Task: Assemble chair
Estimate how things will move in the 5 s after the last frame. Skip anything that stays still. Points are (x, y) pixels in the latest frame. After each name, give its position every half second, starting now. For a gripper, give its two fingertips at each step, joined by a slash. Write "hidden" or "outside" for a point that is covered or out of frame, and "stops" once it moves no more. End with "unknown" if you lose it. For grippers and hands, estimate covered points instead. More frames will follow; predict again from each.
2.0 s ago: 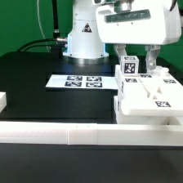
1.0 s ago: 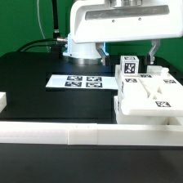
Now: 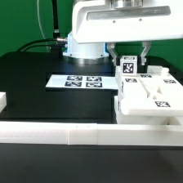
gripper: (122, 65)/(137, 65) (123, 65)/(138, 65) (126, 64)/(138, 65) (128, 64)/(136, 66) (123, 63)/(144, 67) (116, 62)/(148, 65) (115, 64)/(150, 64) (117, 65)/(146, 63) (124, 65)/(139, 63) stops

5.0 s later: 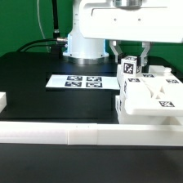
gripper: (124, 63)/(138, 65) (126, 62)/(137, 65) (128, 64)/(134, 66) (123, 63)/(140, 68) (118, 63)/(148, 66) (116, 64)/(152, 65) (112, 67)/(148, 65) (122, 67)/(138, 66) (123, 66)/(139, 66) (125, 66)/(139, 67) (129, 64)/(139, 66)

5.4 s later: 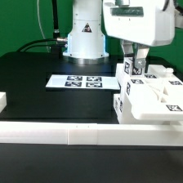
white tagged cube nut: (134, 67) (134, 69) (134, 69) (132, 69) stops
gripper: (131, 64)/(138, 66) (134, 65)/(134, 68) (137, 66)/(131, 68) (136, 64)/(133, 68) (129, 63)/(144, 68) (124, 64)/(151, 67) (115, 65)/(152, 65) (113, 67)/(148, 64) (116, 69)/(146, 63) (122, 69)/(138, 65) (124, 68)/(137, 65)

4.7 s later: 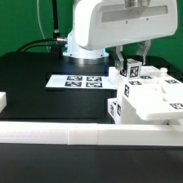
white tagged cube nut: (130, 69) (131, 69) (132, 70) (127, 69) (124, 69) (122, 70) (121, 70) stops
white chair assembly: (154, 97) (154, 97) (152, 99) (141, 99) (134, 100) (131, 100) (129, 100) stops
gripper: (124, 68)/(136, 65) (124, 68)/(138, 66) (126, 67)/(141, 67) (121, 66)/(136, 66) (118, 64)/(132, 66) (108, 65)/(139, 69) (114, 56)/(148, 58) (118, 53)/(152, 53) (126, 53)/(159, 52) (132, 59)/(163, 58) (129, 70)/(159, 68)

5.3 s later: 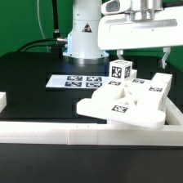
gripper: (130, 69)/(159, 68) (132, 76)/(161, 75) (130, 76)/(158, 76) (129, 76)/(156, 76) (126, 77)/(153, 78) (115, 80)/(141, 81) (112, 84)/(137, 87) (114, 88)/(138, 91) (122, 90)/(133, 92) (126, 80)/(137, 80) (133, 53)/(146, 53)

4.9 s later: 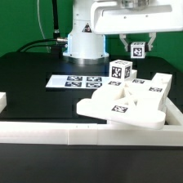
white tagged cube nut: (138, 50) (138, 53) (148, 45) (152, 49) (156, 53) (161, 60) (162, 64) (161, 67) (162, 63) (158, 68) (159, 70)
gripper: (133, 52)/(145, 51) (132, 53)/(145, 53) (142, 46)/(156, 46) (148, 50)/(163, 49) (149, 54)/(165, 53) (154, 64)/(170, 62) (153, 68)/(170, 66) (152, 70)/(168, 68) (153, 65)/(170, 64) (149, 70)/(166, 69) (150, 72)/(166, 71)

